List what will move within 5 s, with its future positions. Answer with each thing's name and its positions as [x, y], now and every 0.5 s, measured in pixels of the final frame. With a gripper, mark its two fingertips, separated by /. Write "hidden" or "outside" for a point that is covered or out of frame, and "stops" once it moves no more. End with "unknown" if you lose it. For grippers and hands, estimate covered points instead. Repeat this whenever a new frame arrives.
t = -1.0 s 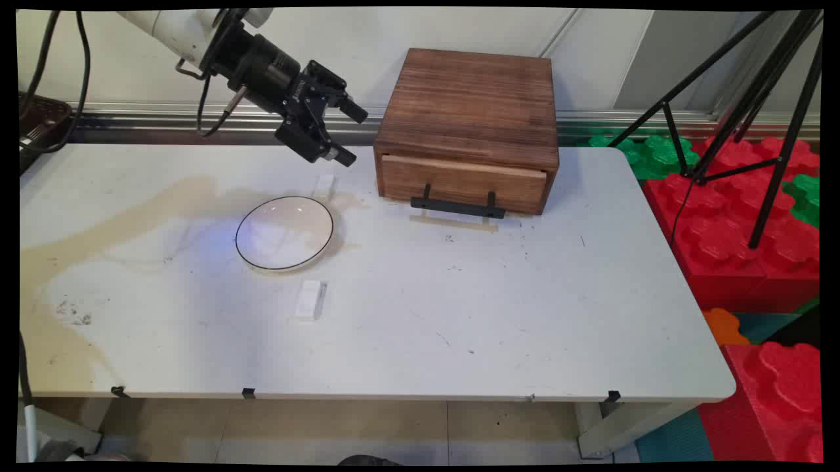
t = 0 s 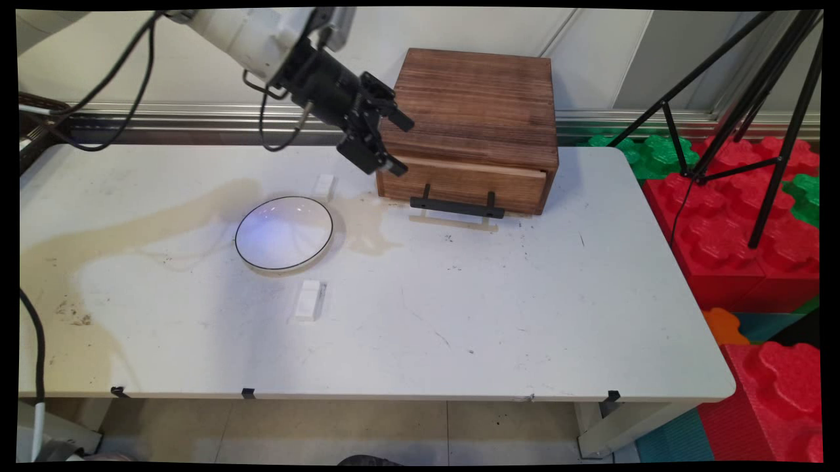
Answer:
black two-finger gripper: [411, 127]/[403, 172] [425, 146]/[420, 190] [429, 167]/[423, 210] [428, 174]/[424, 217] [429, 182]/[424, 226] [429, 186]/[424, 228] [432, 190]/[426, 233] [437, 196]/[432, 239] [442, 205]/[436, 247] [443, 215]/[438, 259] [443, 230]/[438, 275]

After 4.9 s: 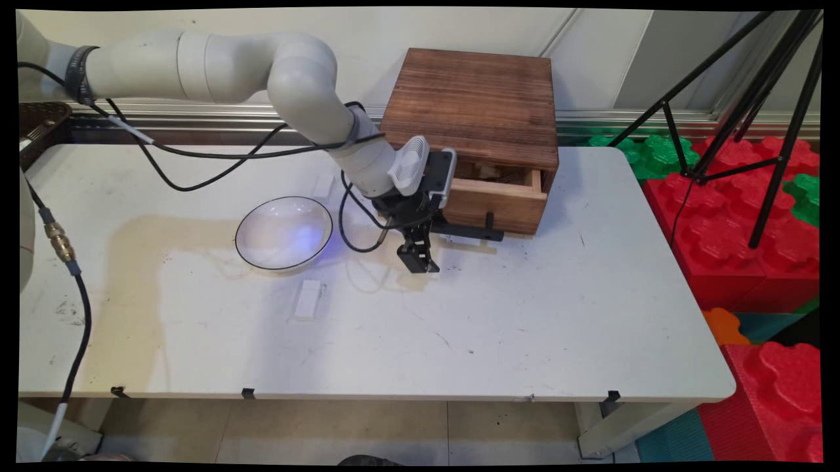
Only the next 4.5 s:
wooden drawer with black handle: [462, 195] [461, 203] [461, 210] [460, 220] [458, 227] [458, 234] [457, 237] [457, 241] [456, 245] [455, 248]
black two-finger gripper: [444, 226]/[438, 270] [441, 242]/[435, 289] [438, 259]/[432, 308] [436, 278]/[428, 331] [436, 293]/[424, 349] [437, 306]/[421, 362] [437, 313]/[421, 371] [436, 321]/[420, 381] [435, 329]/[418, 390] [434, 335]/[416, 397]

